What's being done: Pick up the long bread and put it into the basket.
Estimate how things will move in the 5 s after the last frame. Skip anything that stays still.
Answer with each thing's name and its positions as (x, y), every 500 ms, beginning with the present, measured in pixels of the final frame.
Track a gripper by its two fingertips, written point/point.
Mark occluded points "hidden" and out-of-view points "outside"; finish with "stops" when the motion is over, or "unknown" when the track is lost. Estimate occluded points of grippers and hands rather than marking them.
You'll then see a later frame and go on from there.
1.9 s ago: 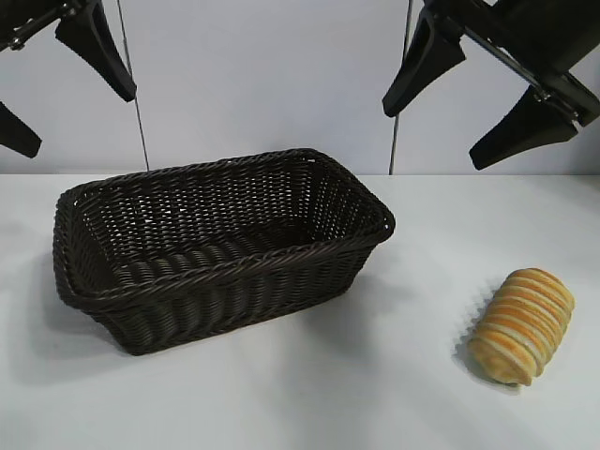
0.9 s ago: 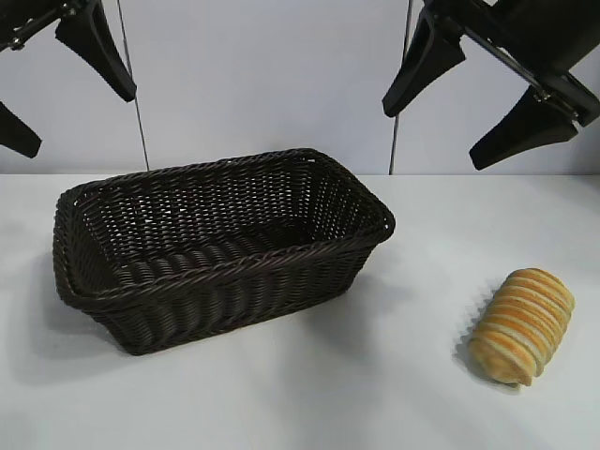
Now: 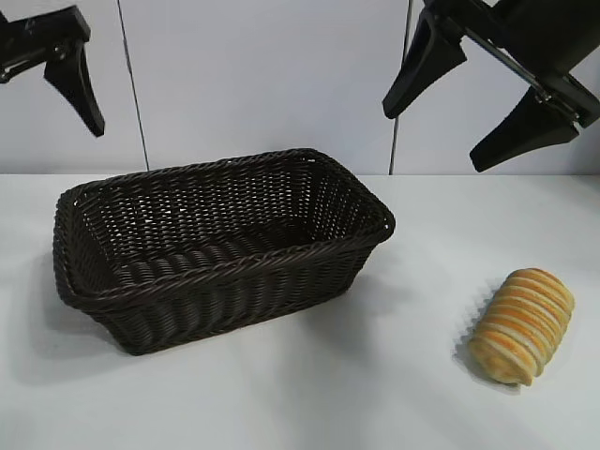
dark wicker basket: (221, 249) (221, 249) (223, 249) (248, 247) (272, 244) (295, 242) (296, 252) stops
left gripper: (99, 133)/(0, 178) (95, 206)/(2, 246) (137, 254)/(40, 299) (149, 247)/(77, 277) (161, 239)/(114, 255) (173, 232)/(150, 235) (194, 237)/(148, 244) (176, 174)/(98, 185) (118, 102)/(22, 100) outside outside

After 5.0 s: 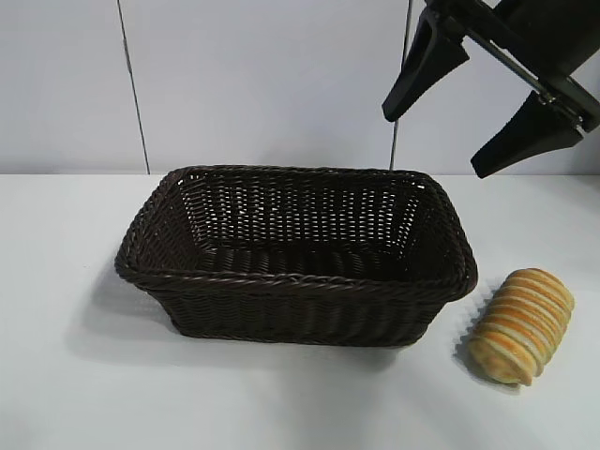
long striped bread: (521, 326) (521, 326) (521, 326) (521, 326) (521, 326) (521, 326) (521, 326) (522, 326) (523, 326) (524, 325) (550, 251)
right gripper: (388, 118)/(476, 173) (388, 118)/(476, 173) (388, 118)/(476, 172) (388, 115)/(476, 169) (393, 101)/(483, 155) (449, 75)/(528, 123) (557, 114)/(598, 142) (557, 214)/(595, 228) (543, 261)/(575, 271) (529, 307)/(555, 314) (553, 236)/(574, 239)

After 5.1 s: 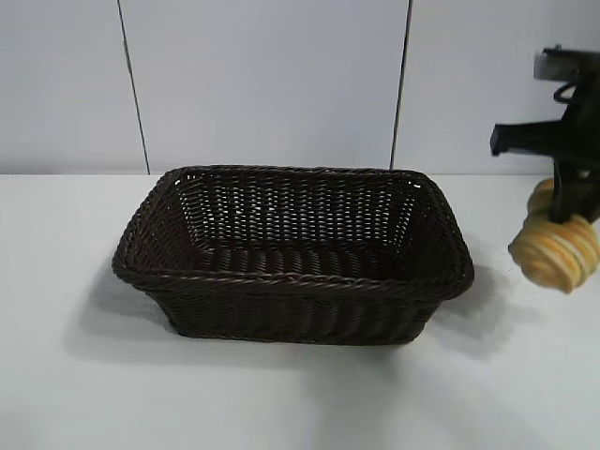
long striped bread: (555, 237) (532, 167) (435, 146) (344, 196) (301, 244) (262, 240) stops
right gripper: (558, 222)/(577, 225) (537, 150)/(559, 154) (438, 131)/(459, 134) (345, 185)/(365, 185) (302, 214)/(342, 212) (269, 160)/(357, 158) (350, 76)/(443, 78) (475, 57)/(569, 60) outside outside outside

